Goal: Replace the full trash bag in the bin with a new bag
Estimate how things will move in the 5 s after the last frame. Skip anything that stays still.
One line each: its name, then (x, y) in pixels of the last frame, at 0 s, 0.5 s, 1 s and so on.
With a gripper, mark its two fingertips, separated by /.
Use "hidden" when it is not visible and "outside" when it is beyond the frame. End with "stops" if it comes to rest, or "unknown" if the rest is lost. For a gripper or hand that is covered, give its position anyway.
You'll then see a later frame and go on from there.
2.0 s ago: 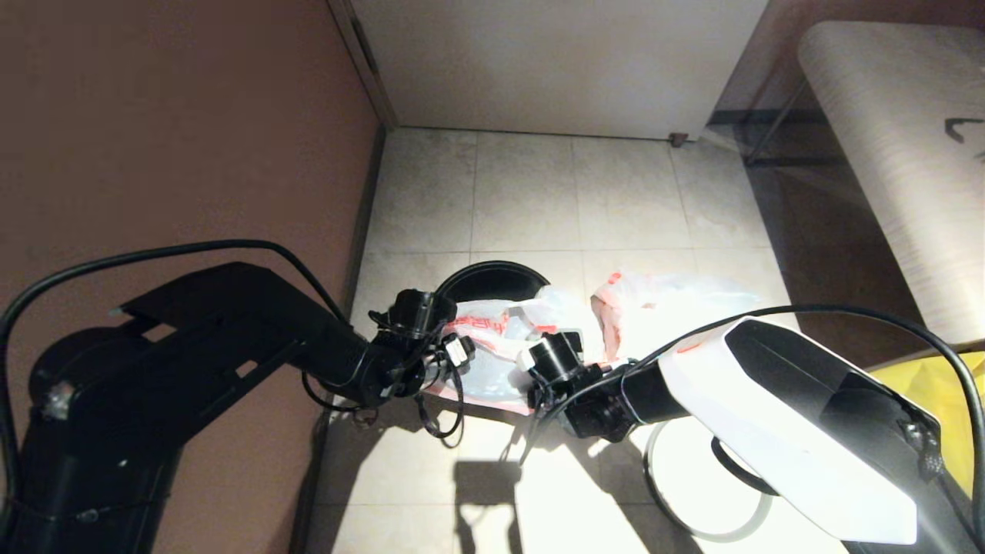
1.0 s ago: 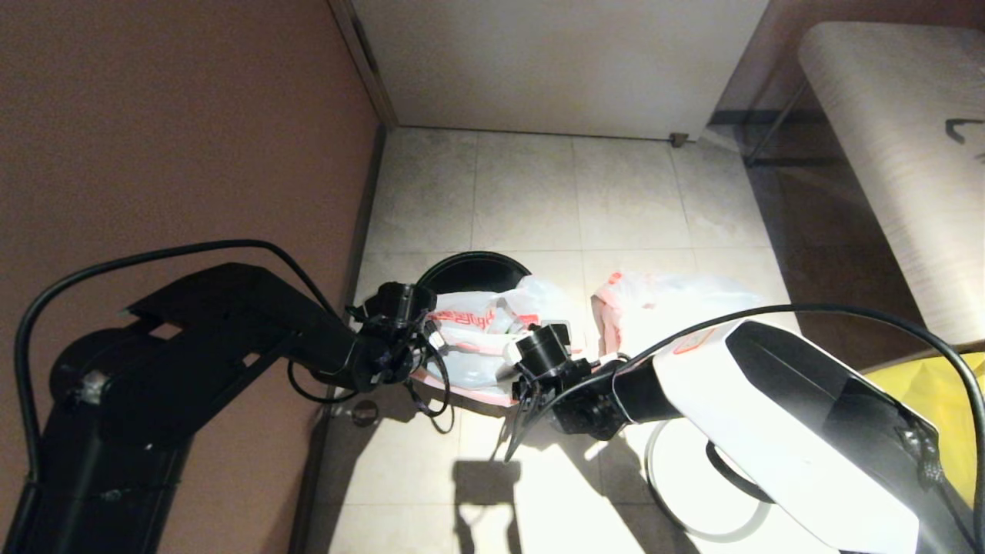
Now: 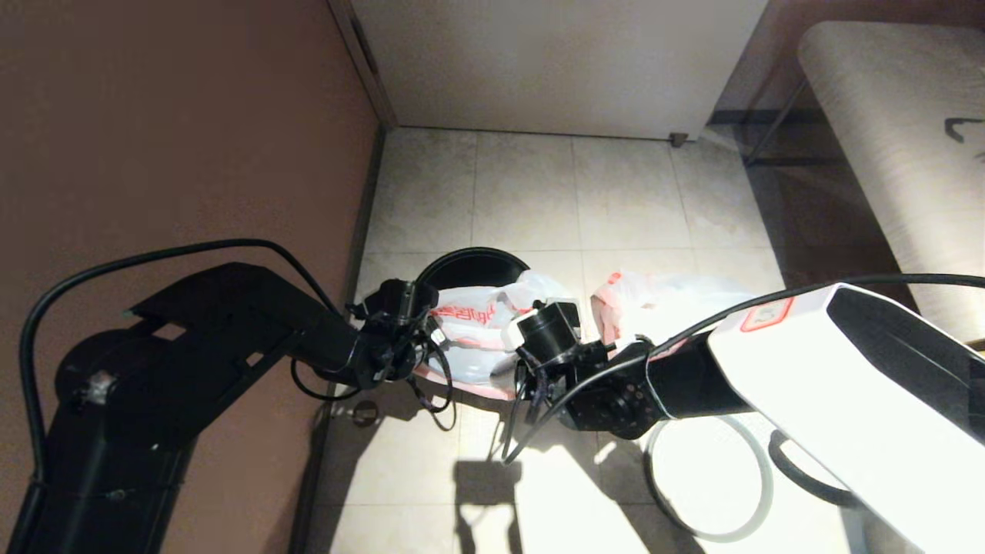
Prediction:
black trash bin: (477, 329) (478, 331) (479, 332) (486, 339) (494, 343) (506, 349) (517, 357) (530, 367) (542, 377) (552, 385) (551, 385)
white bin liner with red print: (486, 337) (487, 339) (488, 342) (497, 348) (509, 353) (517, 359) (525, 365) (537, 376) (550, 388) (560, 397) (557, 396)
robot's left gripper: (417, 344)/(423, 340) (418, 346)/(423, 342) (423, 350)/(428, 347) (427, 357)/(432, 354) (434, 363)/(440, 360) (447, 369)/(453, 366) (457, 378)/(463, 376) (475, 384)/(481, 382) stops
robot's right gripper: (523, 366)/(574, 367) (547, 374)/(548, 374) (544, 376)/(545, 376) (577, 349)/(578, 349) (595, 317)/(596, 317) (595, 309)/(596, 309) (598, 300)/(599, 300) (607, 300)/(608, 300) (607, 294)/(608, 294) (605, 288)/(606, 288) (559, 353)/(560, 353)

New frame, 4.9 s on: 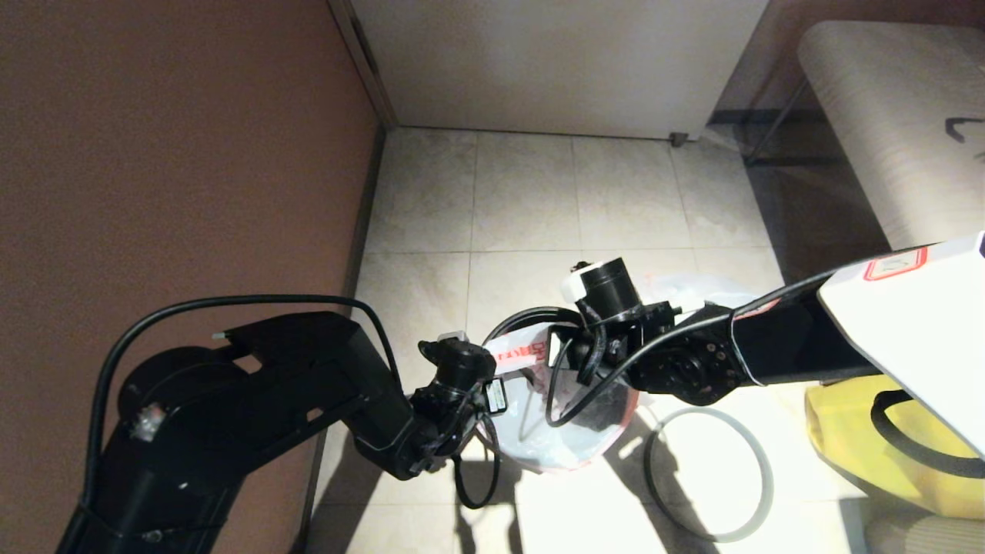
black trash bin: (551, 385) (551, 385) (552, 388) (552, 388) (552, 388) (556, 392) (564, 404) (565, 408) (566, 411) (560, 398) (554, 381)
white bin liner with red print: (557, 396) (556, 396) (557, 399) (557, 397) (557, 396) (560, 401) (567, 416) (568, 416) (568, 415) (560, 399) (549, 372)
robot's left gripper: (481, 387)/(487, 386) (480, 389)/(486, 388) (482, 392)/(488, 390) (482, 388)/(488, 387) (480, 387)/(487, 386) (483, 389)/(489, 388) (494, 398)/(500, 398) (497, 407)/(503, 408) (494, 403)/(500, 403) (487, 389)/(493, 389) (459, 364)/(465, 363)
robot's right gripper: (569, 341)/(570, 341) (558, 383)/(559, 383) (553, 354)/(554, 354) (546, 311)/(547, 311) (554, 318)/(555, 318) (543, 349)/(544, 349) (538, 341)/(539, 341) (545, 312)/(546, 312) (559, 308)/(560, 308) (590, 310)/(591, 310) (606, 310)/(607, 310)

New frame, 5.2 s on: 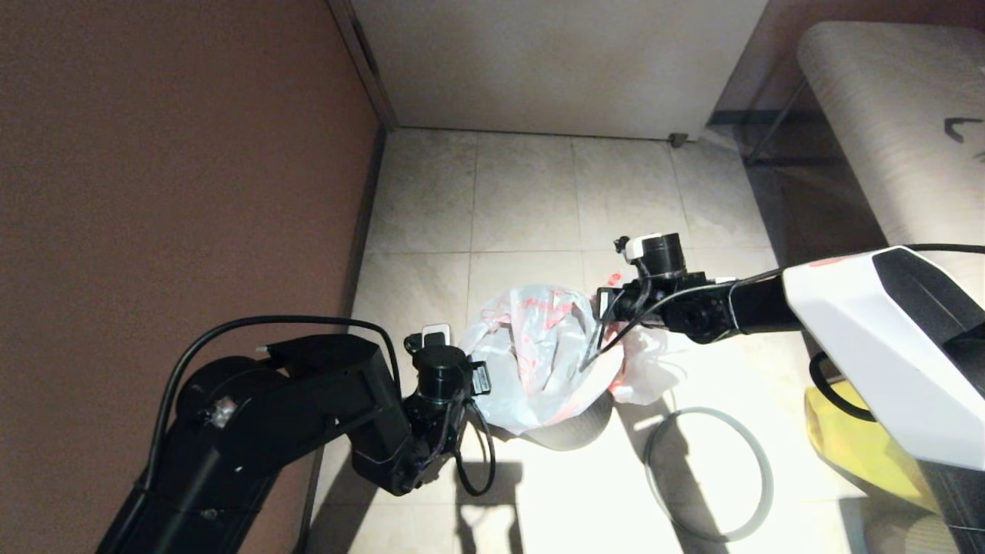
black trash bin: (551, 372) (541, 361) (522, 346) (507, 335) (501, 332) (498, 331) (497, 331) (499, 331) (503, 332) (508, 334) (511, 335)
white bin liner with red print: (543, 359) (539, 359) (520, 340) (507, 327) (501, 324) (498, 323) (497, 323) (499, 324) (503, 326) (508, 329) (511, 331)
robot's left gripper: (455, 358)/(461, 358) (463, 347)/(469, 346) (443, 339)/(449, 338) (431, 324)/(437, 323) (430, 324)/(435, 323) (430, 329)/(435, 328) (430, 329)/(435, 328) (430, 329)/(435, 328) (430, 329)/(435, 328) (435, 330)/(440, 329) (441, 337)/(446, 336)
robot's right gripper: (610, 298)/(611, 298) (625, 271)/(626, 271) (614, 287)/(615, 288) (586, 318)/(587, 318) (574, 339)/(575, 339) (559, 338)/(560, 338) (563, 346)/(564, 346) (566, 353)/(567, 352) (570, 359)/(571, 359) (575, 365)/(576, 365) (614, 379)/(615, 379)

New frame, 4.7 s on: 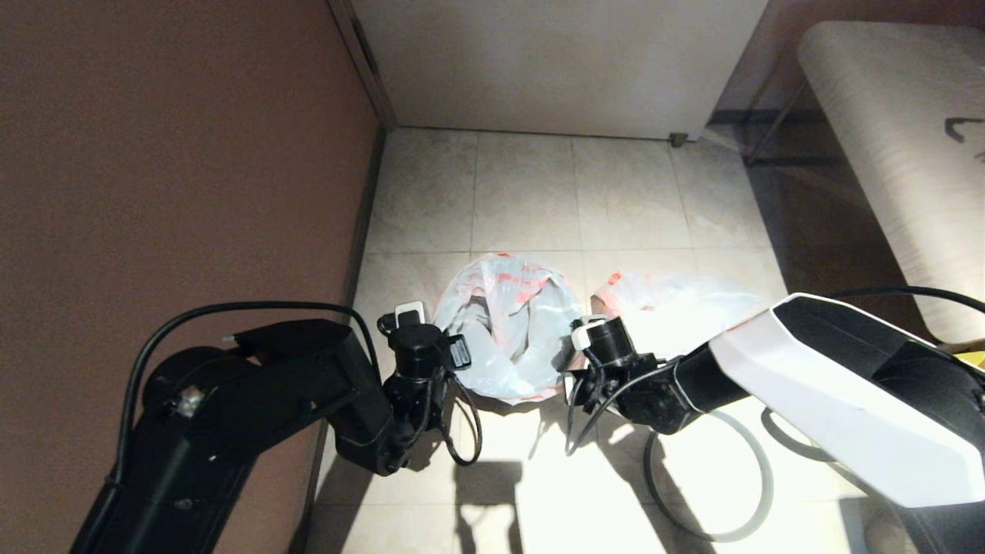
robot's left gripper: (439, 335)/(444, 333) (443, 339)/(449, 338) (444, 342)/(449, 341) (435, 347)/(470, 343) (426, 340)/(476, 333) (442, 310)/(450, 309) (495, 315)/(496, 315) (513, 346)/(514, 346) (520, 356)/(520, 357) (524, 346)/(524, 346) (525, 343)/(526, 343)
robot's right gripper: (584, 375)/(585, 375) (631, 374)/(632, 374) (683, 366)/(684, 366) (727, 366)/(728, 366) (730, 366)/(732, 366) (729, 373)/(730, 373) (733, 366)/(735, 366) (739, 366)/(741, 367) (743, 372)/(744, 373) (748, 387)/(749, 387) (750, 385)/(752, 385)

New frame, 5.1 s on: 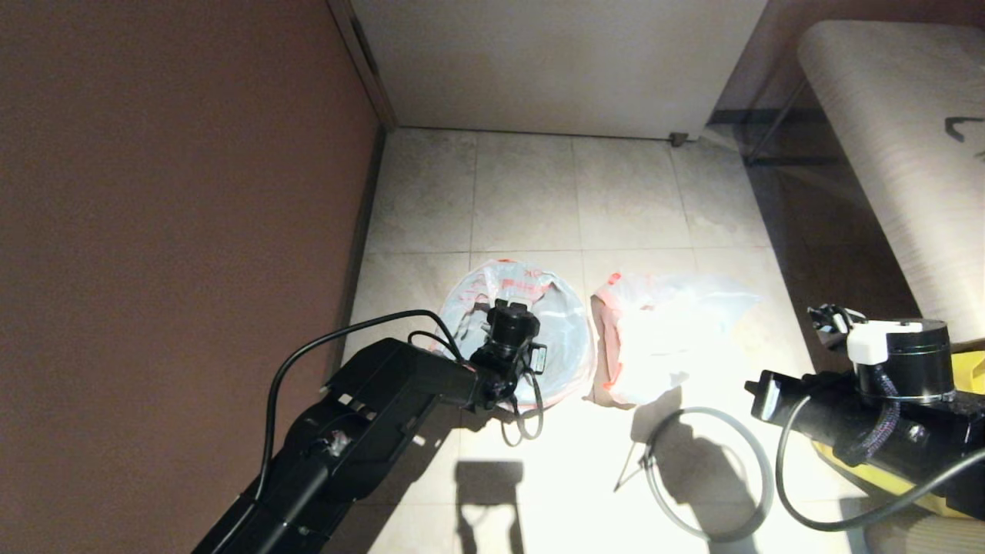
gray bin ring: (708, 474) (708, 474) (708, 474) (708, 474) (708, 474) (708, 474) (708, 474) (708, 474) (710, 450) (714, 420) (724, 336)
robot's left gripper: (523, 342)/(524, 342) (523, 322)/(524, 322) (480, 305)/(481, 305) (455, 234)/(456, 234) (422, 218)/(423, 218) (405, 203)/(406, 203) (405, 198)/(406, 198) (407, 193)/(409, 193) (402, 190)/(404, 190) (379, 177)/(381, 178) (354, 157)/(355, 157)
robot's right gripper: (752, 382)/(754, 383) (775, 397)/(776, 398) (787, 411)/(789, 412) (763, 406)/(764, 406) (734, 426)/(735, 426) (724, 434)/(725, 434) (723, 424)/(745, 414) (730, 428)/(752, 418) (747, 425)/(748, 424) (779, 415)/(781, 415) (831, 329)/(833, 330)

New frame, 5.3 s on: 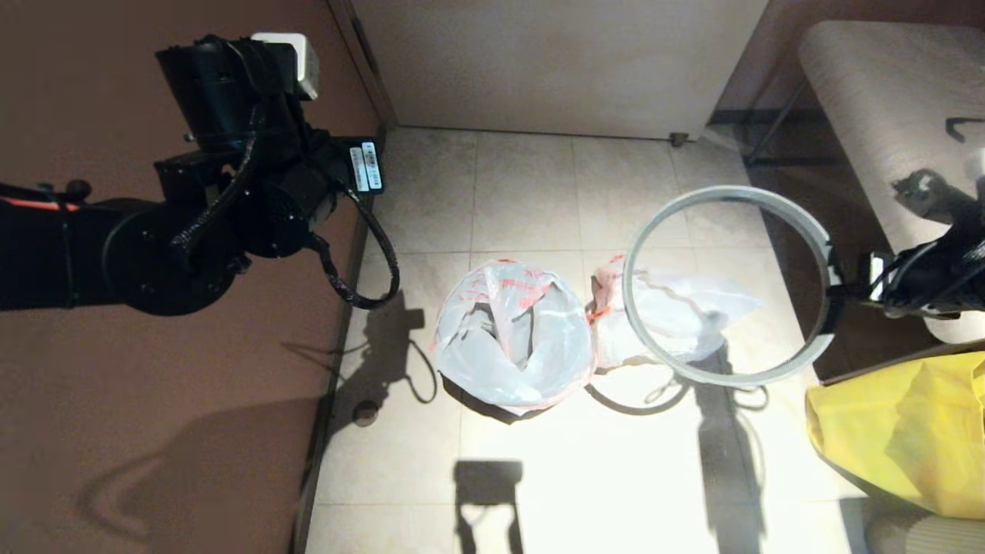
gray bin ring: (731, 285) (605, 267) (516, 315) (508, 323) (513, 318) (515, 314) (512, 326) stops
robot's left gripper: (344, 149)/(346, 149) (329, 137)/(330, 137) (309, 128)/(311, 128) stops
robot's right gripper: (835, 292)/(837, 292) (705, 263)/(707, 263) (603, 308)/(605, 308) (581, 314)/(583, 314) (590, 308)/(592, 308) (592, 303)/(593, 303) (590, 318)/(592, 318) (588, 320)/(589, 320) (587, 310)/(589, 310) (595, 311)/(597, 311) (587, 312)/(589, 312)

